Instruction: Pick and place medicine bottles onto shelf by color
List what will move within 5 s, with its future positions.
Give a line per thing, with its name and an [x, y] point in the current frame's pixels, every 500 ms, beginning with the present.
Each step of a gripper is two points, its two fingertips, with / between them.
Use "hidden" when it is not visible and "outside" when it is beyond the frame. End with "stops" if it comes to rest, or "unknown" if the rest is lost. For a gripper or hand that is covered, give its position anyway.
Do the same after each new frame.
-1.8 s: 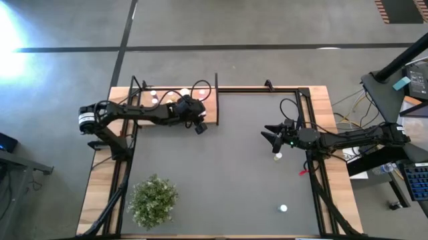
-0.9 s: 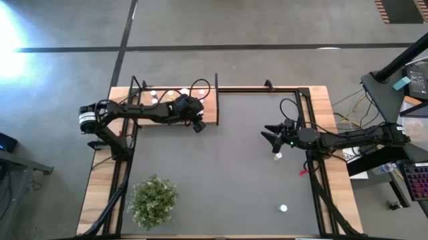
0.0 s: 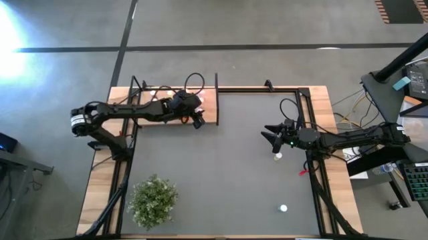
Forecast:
robot's left gripper: [199, 104]/[204, 110] [201, 98]/[206, 105] [217, 104]/[220, 113] [222, 112]/[222, 122] [233, 126]/[232, 135] [240, 127]/[240, 136] stops
robot's right gripper: [262, 131]/[264, 126] [262, 131]/[264, 126] [262, 131]/[264, 126] [263, 127]/[266, 122] [270, 123]/[268, 120] [265, 139]/[268, 133] [276, 152]/[280, 147] [274, 155]/[280, 149] [274, 156]/[280, 150] [275, 158]/[280, 151] [273, 161]/[278, 154]

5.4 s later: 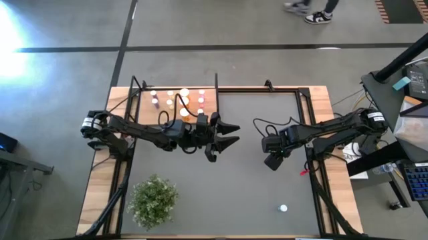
robot's left gripper: [240, 128]/[239, 137] [238, 126]/[237, 135] [228, 119]/[227, 128] [215, 116]/[215, 125] [207, 112]/[207, 122] [207, 112]/[207, 122] [207, 111]/[207, 121] [207, 110]/[207, 120] [207, 110]/[207, 120] [207, 113]/[207, 122] [207, 109]/[207, 119]
robot's right gripper: [273, 161]/[276, 156] [268, 160]/[271, 156] [244, 154]/[247, 151] [220, 151]/[223, 148] [210, 148]/[213, 144] [203, 146]/[206, 142] [204, 140]/[207, 137] [203, 139]/[207, 134] [205, 138]/[210, 131] [227, 140]/[231, 131] [248, 152]/[250, 142]

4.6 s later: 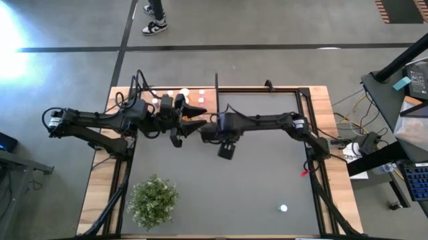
robot's left gripper: [207, 111]/[207, 121] [207, 109]/[207, 118] [212, 106]/[214, 114] [219, 108]/[221, 116] [218, 107]/[220, 115] [218, 107]/[220, 115] [218, 107]/[220, 115] [218, 108]/[220, 115] [218, 107]/[220, 115] [218, 108]/[220, 115] [220, 116]/[221, 124]
robot's right gripper: [230, 142]/[233, 133] [254, 157]/[257, 147] [281, 185]/[287, 178] [287, 197]/[289, 188] [297, 213]/[294, 202] [294, 218]/[289, 207] [289, 216]/[284, 205] [285, 221]/[281, 209] [284, 221]/[281, 212] [283, 221]/[281, 214] [277, 219]/[276, 212]

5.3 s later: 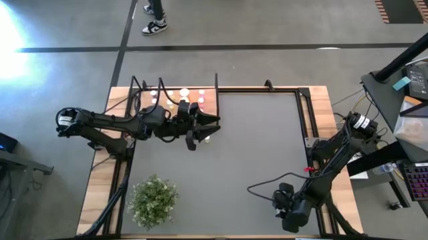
blue medicine bottle: [280, 211] [280, 212] hidden hidden [292, 219] hidden hidden hidden hidden [243, 112] [231, 101]
robot's left gripper: [221, 118]/[221, 126] [221, 118]/[221, 126] [221, 118]/[221, 126] [221, 119]/[221, 127] [221, 123]/[221, 130] [221, 123]/[221, 130] [221, 123]/[221, 130] [221, 124]/[221, 132] [221, 126]/[221, 135] [221, 123]/[221, 131] [210, 94]/[214, 105]
robot's right gripper: [278, 221]/[277, 215] [280, 225]/[278, 219] [278, 225]/[278, 219] [286, 229]/[288, 225] [287, 223]/[291, 220] [286, 223]/[291, 219] [288, 222]/[291, 219] [278, 216]/[281, 213] [249, 159]/[251, 158] [248, 112]/[249, 110] [247, 82]/[248, 79]

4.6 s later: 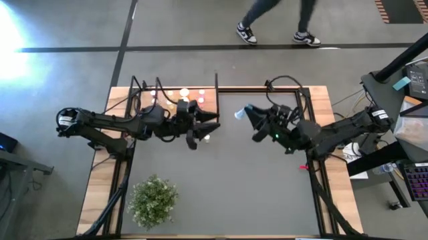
blue medicine bottle: [243, 112] [228, 99] [212, 85] [205, 80] [203, 80] [201, 81] [204, 87] [211, 97] [210, 109] [203, 119] hidden
robot's left gripper: [220, 117]/[221, 125] [208, 92]/[213, 103] [197, 80]/[205, 92] [195, 78]/[204, 90] [195, 78]/[204, 88] [197, 80]/[201, 85] [197, 80]/[202, 86] [207, 86]/[210, 92] [211, 107]/[214, 112] [192, 124]/[194, 128] [154, 139]/[156, 143]
robot's right gripper: [251, 106]/[252, 104] [243, 80]/[244, 76] [229, 72]/[229, 67] [214, 70]/[215, 66] [214, 70]/[216, 66] [214, 70]/[216, 66] [212, 75]/[214, 67] [229, 80]/[233, 68] [239, 80]/[246, 69] [241, 83]/[248, 72] [241, 83]/[248, 72]

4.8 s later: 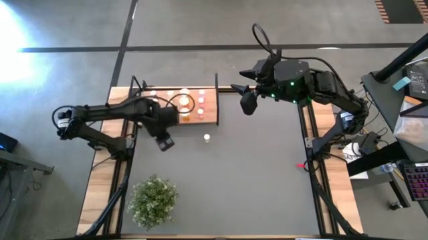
robot's left gripper: [165, 136]/[168, 139] [152, 139]/[153, 143] [157, 137]/[158, 141] [150, 146]/[151, 150] [155, 148]/[156, 152] [160, 148]/[161, 152] [160, 148]/[161, 152] [159, 149]/[160, 153] [163, 148]/[164, 152] [163, 146]/[166, 154] [168, 140]/[172, 149]

